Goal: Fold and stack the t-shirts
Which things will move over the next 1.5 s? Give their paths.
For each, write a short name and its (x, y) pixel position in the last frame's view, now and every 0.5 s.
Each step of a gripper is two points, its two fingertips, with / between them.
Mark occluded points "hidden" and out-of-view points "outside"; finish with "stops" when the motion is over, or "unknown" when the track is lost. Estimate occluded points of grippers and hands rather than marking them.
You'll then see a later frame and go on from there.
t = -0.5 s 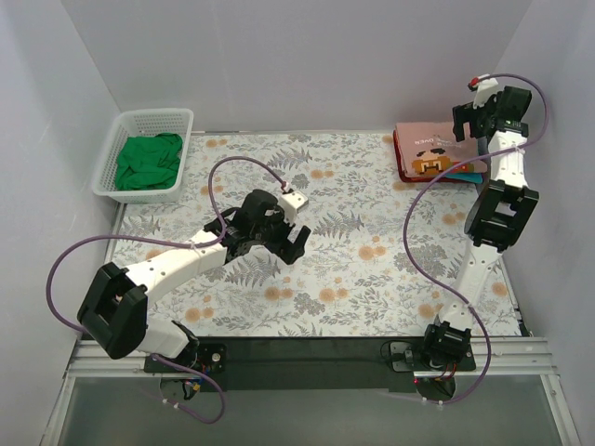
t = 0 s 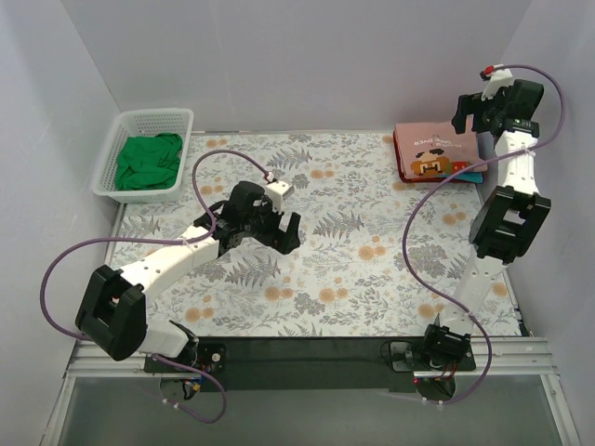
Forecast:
robot's left gripper: (275, 228)/(300, 244) (270, 226)/(296, 238) (265, 222)/(292, 232) (240, 216)/(266, 218)
robot's right gripper: (454, 121)/(482, 115) (468, 143)/(468, 143) (471, 170)/(471, 170) (475, 142)/(510, 135)

